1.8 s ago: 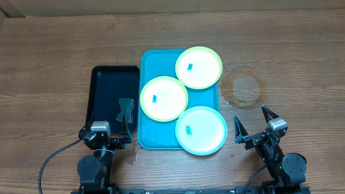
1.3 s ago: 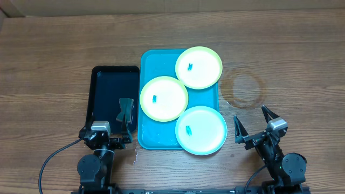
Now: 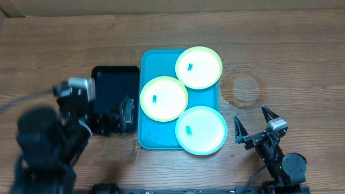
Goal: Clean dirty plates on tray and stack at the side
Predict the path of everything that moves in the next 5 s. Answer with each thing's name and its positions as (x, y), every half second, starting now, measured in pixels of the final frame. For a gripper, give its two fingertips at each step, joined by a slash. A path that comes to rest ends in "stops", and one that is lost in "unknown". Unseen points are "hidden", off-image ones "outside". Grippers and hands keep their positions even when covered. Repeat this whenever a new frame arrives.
robot's left gripper: (93, 89)/(126, 94) (113, 93)/(125, 93) (115, 99)/(116, 99) (113, 92)/(114, 92) (111, 92)/(112, 92) (92, 105)/(109, 99) (103, 113)/(120, 107) (113, 118)/(129, 114) (116, 116)/(133, 114) stops

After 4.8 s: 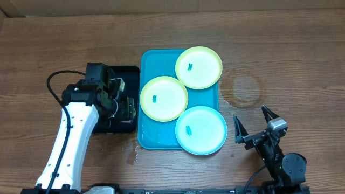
robot's left gripper: (116, 116)/(134, 113) (116, 115)/(134, 112) (115, 115)/(134, 112) (122, 118)/(125, 118) (114, 109)/(131, 107) (112, 106)/(132, 102) stops
robot's right gripper: (235, 117)/(262, 107) (235, 117)/(262, 107) (235, 117)/(262, 107) (235, 117)/(262, 107) (232, 119)/(255, 110) (236, 91)/(262, 89) (217, 70)/(227, 71) (185, 94)/(197, 94) (183, 97)/(192, 98) (186, 97)/(191, 98) (189, 102)/(193, 102)

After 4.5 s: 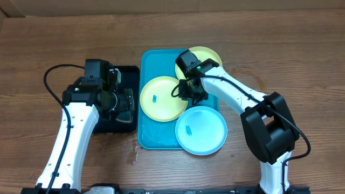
dark green sponge: (125, 110) (125, 110) (125, 110) (125, 110) (125, 110) (125, 110) (125, 110) (125, 110) (122, 100) (119, 90) (120, 97)
robot's left gripper: (112, 105)/(132, 101) (112, 105)/(132, 102) (112, 105)/(132, 102) (114, 111)/(129, 108) (120, 111)/(128, 110) (120, 107)/(128, 107) (121, 108)/(127, 107) (121, 110)/(128, 110) (124, 111)/(124, 111) (116, 81)/(117, 81) (119, 101)/(120, 101)

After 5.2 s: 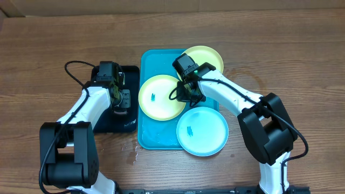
dark green sponge: (121, 103) (113, 80) (120, 83) (147, 77) (158, 82) (157, 87) (155, 93) (154, 98) (155, 99) (157, 101) (160, 86)
robot's left gripper: (120, 103)/(120, 103) (113, 79)/(113, 79) (117, 84)/(118, 84) (150, 76)/(150, 76) (157, 78)/(157, 78) (158, 86)/(158, 86) (156, 90)/(156, 90) (154, 98)/(154, 98) (154, 99)/(154, 99) (159, 102)/(159, 102) (160, 86)/(160, 86)

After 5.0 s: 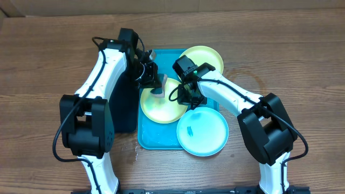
dark green sponge: (160, 86) (154, 95) (159, 94) (164, 92) (165, 93) (159, 99) (164, 96) (157, 96) (154, 100) (164, 92) (156, 99)
robot's left gripper: (160, 86)/(160, 86) (154, 96)/(154, 96) (155, 101)/(155, 101) (169, 103)/(169, 103) (159, 90)/(159, 90) (155, 102)/(155, 102) (171, 104)/(171, 104) (157, 94)/(157, 94) (156, 102)/(157, 102) (168, 94)/(168, 94) (153, 100)/(154, 100)

